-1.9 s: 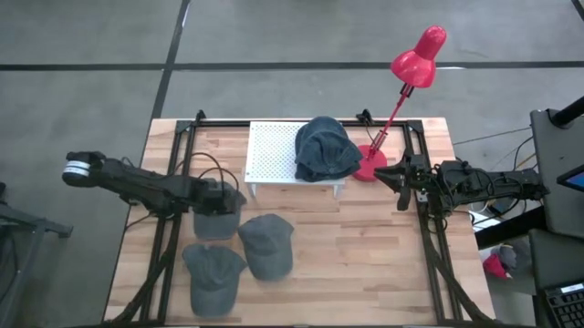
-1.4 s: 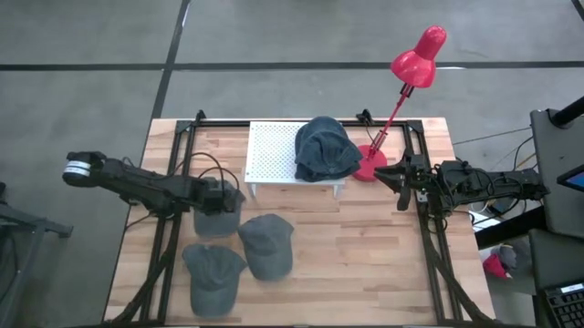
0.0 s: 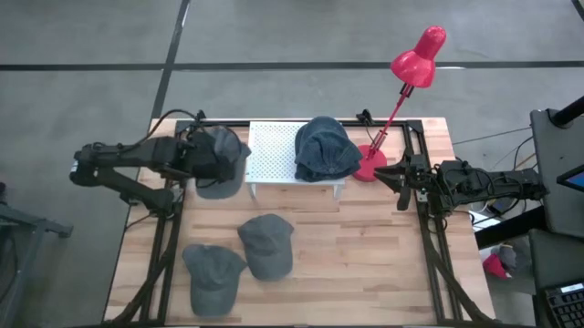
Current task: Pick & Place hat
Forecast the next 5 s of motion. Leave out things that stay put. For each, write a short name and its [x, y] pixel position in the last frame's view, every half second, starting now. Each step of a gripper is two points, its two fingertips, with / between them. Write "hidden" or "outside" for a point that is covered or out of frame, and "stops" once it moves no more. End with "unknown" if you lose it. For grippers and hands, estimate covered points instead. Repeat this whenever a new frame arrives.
grey baseball cap: [222, 163] [244, 147] [260, 145] [270, 147] stops
robot's left gripper: [223, 159]/[223, 159] [245, 142]/[246, 143] [260, 132]/[261, 132] [274, 144]/[275, 144] [274, 142]/[277, 142] [272, 140]/[277, 140] [267, 139]/[272, 140] [271, 160]/[276, 161] [266, 209]/[270, 209] [253, 239]/[257, 240] [223, 272]/[229, 273]

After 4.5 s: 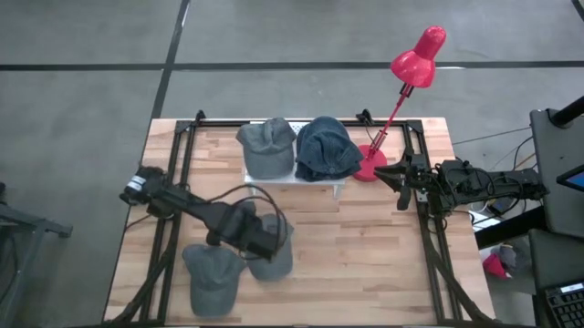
grey baseball cap: [214, 279] [214, 279] [214, 279] [214, 279] [213, 278] [212, 276] [205, 265] [221, 254] [244, 237] [267, 209] [268, 172]
robot's left gripper: [253, 239]/[257, 240] [223, 272]/[229, 273] [205, 276]/[221, 276] [207, 277]/[222, 277] [215, 281]/[225, 282] [218, 277]/[218, 277] [208, 261]/[208, 262] [221, 256]/[221, 256] [246, 232]/[246, 232] [258, 202]/[258, 202] [258, 162]/[258, 162]

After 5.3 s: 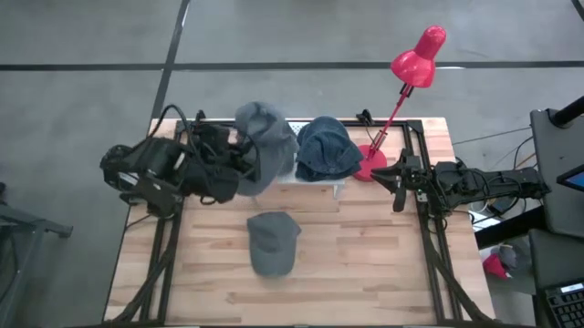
grey baseball cap: [263, 148] [247, 128] [251, 124] [262, 129] [268, 130] [268, 129] [268, 134] [268, 140] stops
robot's left gripper: [250, 142]/[250, 142] [242, 116]/[242, 116] [246, 120]/[246, 120] [256, 119]/[256, 119] [267, 126]/[267, 126] [268, 121]/[268, 121] [263, 122]/[263, 122] [264, 136]/[264, 136] [268, 138]/[268, 138] [267, 139]/[272, 139] [266, 132]/[273, 132]

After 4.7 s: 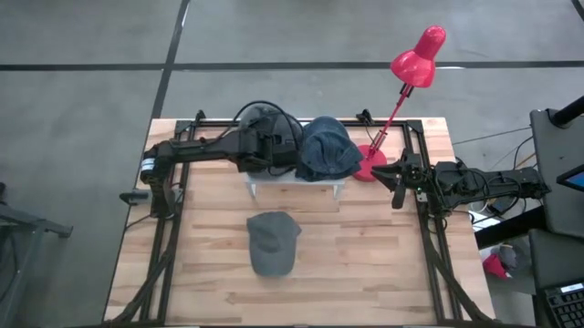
robot's left gripper: [267, 137]/[274, 136] [262, 129]/[269, 129] [261, 150]/[268, 151] [264, 200]/[271, 201] [277, 232]/[283, 233] [275, 243]/[281, 244] [282, 233]/[287, 233] [271, 235]/[276, 235] [272, 239]/[277, 239] [271, 236]/[281, 236] [271, 235]/[284, 237]

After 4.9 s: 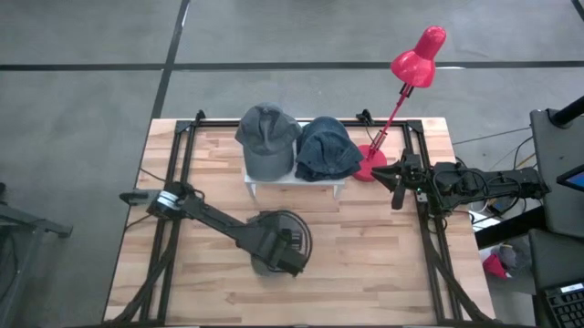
grey baseball cap: [273, 243] [273, 248] [272, 251] [269, 256] [282, 253] [277, 218] [262, 162] [267, 133] [272, 134] [272, 139] [272, 140]
robot's left gripper: [272, 233]/[285, 234] [271, 247]/[284, 248] [280, 248]/[281, 248] [274, 251]/[275, 251] [285, 249]/[285, 250] [272, 213]/[273, 213] [251, 145]/[251, 145] [267, 125]/[267, 125] [273, 127]/[274, 127] [272, 137]/[272, 137] [272, 138]/[275, 138]

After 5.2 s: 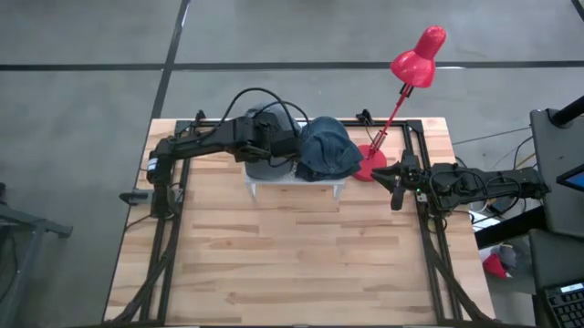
robot's left gripper: [271, 138]/[276, 138] [268, 130]/[279, 131] [263, 120]/[274, 121] [244, 113]/[254, 116] [217, 130]/[226, 133] [207, 140]/[214, 143] [211, 149]/[217, 154] [220, 158]/[224, 164] [214, 164]/[216, 170] [208, 166]/[210, 172] [216, 172]/[218, 178]

